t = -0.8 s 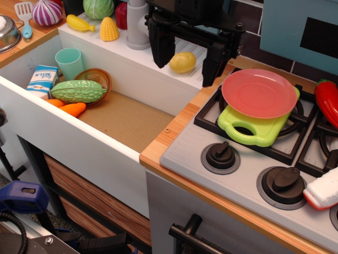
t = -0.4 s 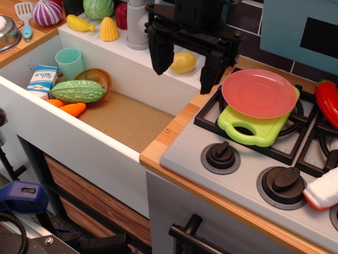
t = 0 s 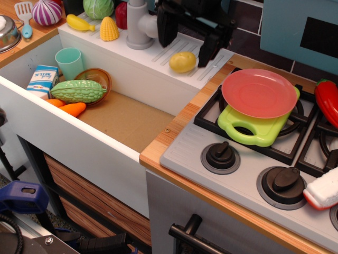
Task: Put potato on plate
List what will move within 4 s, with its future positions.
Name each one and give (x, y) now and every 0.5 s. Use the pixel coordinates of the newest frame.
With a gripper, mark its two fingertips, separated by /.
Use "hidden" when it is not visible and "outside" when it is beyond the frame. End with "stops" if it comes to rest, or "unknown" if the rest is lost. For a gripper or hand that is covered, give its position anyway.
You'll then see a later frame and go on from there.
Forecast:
yellow potato: (183, 62) (183, 62) (183, 62) (183, 62) (180, 62) (182, 59) (210, 52) (239, 44) (249, 71)
black robot gripper: (164, 47)/(201, 67) (161, 33)/(193, 51) (158, 32)/(186, 49) (157, 49)/(183, 63) (164, 59)/(186, 71) (168, 65)/(187, 74) (195, 58)/(217, 68) (221, 51)/(247, 63) (230, 66)/(261, 80)

